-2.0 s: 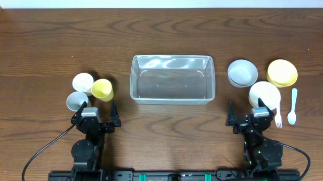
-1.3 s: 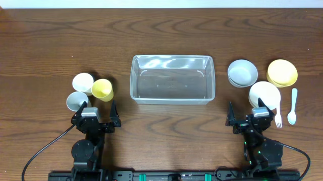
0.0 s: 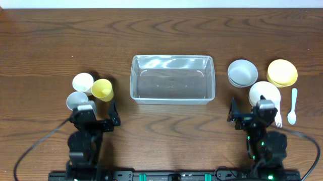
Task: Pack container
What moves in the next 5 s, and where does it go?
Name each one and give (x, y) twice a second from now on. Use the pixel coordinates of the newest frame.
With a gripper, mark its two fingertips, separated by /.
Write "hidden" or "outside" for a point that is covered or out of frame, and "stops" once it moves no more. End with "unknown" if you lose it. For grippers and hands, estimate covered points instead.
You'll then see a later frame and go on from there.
yellow cup: (103, 90) hidden (103, 90) (103, 90) (102, 90) (102, 89) hidden hidden hidden hidden (144, 72)
robot's left gripper: (86, 101)/(112, 99) (86, 90)/(113, 86) (93, 79)/(118, 76) (103, 88)/(116, 86) (109, 87)/(111, 87) (114, 80)/(114, 80) (138, 66)/(138, 66) (149, 72)/(149, 72) (151, 74)/(151, 74) (146, 75)/(157, 78) (122, 52)/(144, 57)
robot's right gripper: (232, 96)/(260, 95) (227, 74)/(254, 72) (222, 77)/(247, 75) (224, 78)/(244, 76) stops

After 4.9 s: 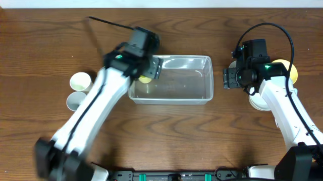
white cup: (82, 83) (82, 83) (82, 83) (84, 84) (92, 73) (109, 77) (127, 85) (141, 92) stops
robot's left gripper: (136, 57)/(155, 63) (75, 67)/(97, 62) (86, 85)/(103, 80) (94, 83)/(96, 83) (97, 71)/(98, 71) (140, 81)/(141, 81) (151, 88)/(151, 88) (151, 93)/(152, 94) (146, 93)/(157, 96) (98, 67)/(117, 67) (76, 92)/(91, 85)

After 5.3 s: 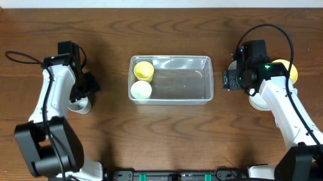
grey cup: (79, 103) (80, 101) (81, 100) (81, 100) hidden hidden (142, 68) stops
robot's left gripper: (81, 97)/(96, 91) (89, 97)/(93, 95) (90, 96)/(91, 96) (99, 87)/(99, 87) (141, 58)/(141, 58) (145, 63)/(145, 63) (142, 62)/(149, 64) (128, 59)/(138, 60) (82, 63)/(100, 57) stops
robot's right gripper: (224, 81)/(245, 80) (224, 82)/(246, 81) (224, 82)/(245, 81) (224, 82)/(245, 81) (225, 82)/(245, 81) (225, 82)/(245, 81) (224, 82)/(245, 81) (223, 80)/(247, 78) (247, 43)/(274, 47) (225, 65)/(248, 65) (221, 71)/(241, 71)

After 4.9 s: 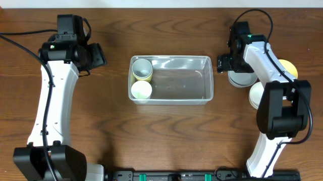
grey bowl: (243, 73) (243, 73) (245, 69) (240, 60) (218, 68) (196, 77) (186, 81) stops
robot's right gripper: (221, 70)/(242, 70) (225, 72)/(236, 72) (231, 70)/(231, 70) (224, 51)/(224, 51) (180, 60)/(180, 60) (179, 77)/(179, 77) (173, 79)/(186, 73) (219, 43)/(238, 44) (262, 61)/(280, 67) (263, 73)/(275, 77) (269, 73)/(270, 74)

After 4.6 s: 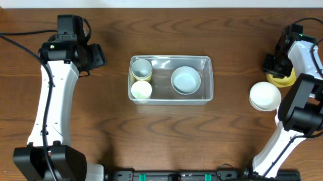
yellow bowl: (282, 73) (283, 73) (284, 73) (249, 71) (204, 69) (186, 75) (186, 80) stops
robot's right gripper: (266, 73)/(273, 76) (270, 73)/(270, 73) (272, 70)/(272, 70) (236, 42)/(236, 42) (177, 68)/(177, 68) (173, 81)/(174, 80) (175, 79)/(179, 76) (249, 47)/(262, 51) (245, 81)/(259, 91) (242, 90)/(253, 98) (247, 91)/(251, 93)

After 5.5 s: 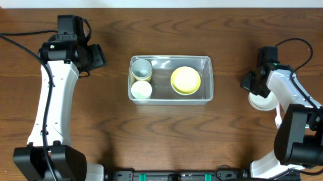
white bowl: (264, 97) (249, 71) hidden (188, 75) (187, 77) stops
robot's right gripper: (251, 88)/(251, 88) (241, 65)/(241, 65) (188, 59)/(188, 59) (177, 79)/(177, 79) (175, 81)/(179, 78) (184, 70)/(193, 64) (239, 50)/(259, 53) (264, 89)/(289, 99) (260, 98)/(285, 104) (262, 103)/(287, 110) (258, 104)/(281, 111)

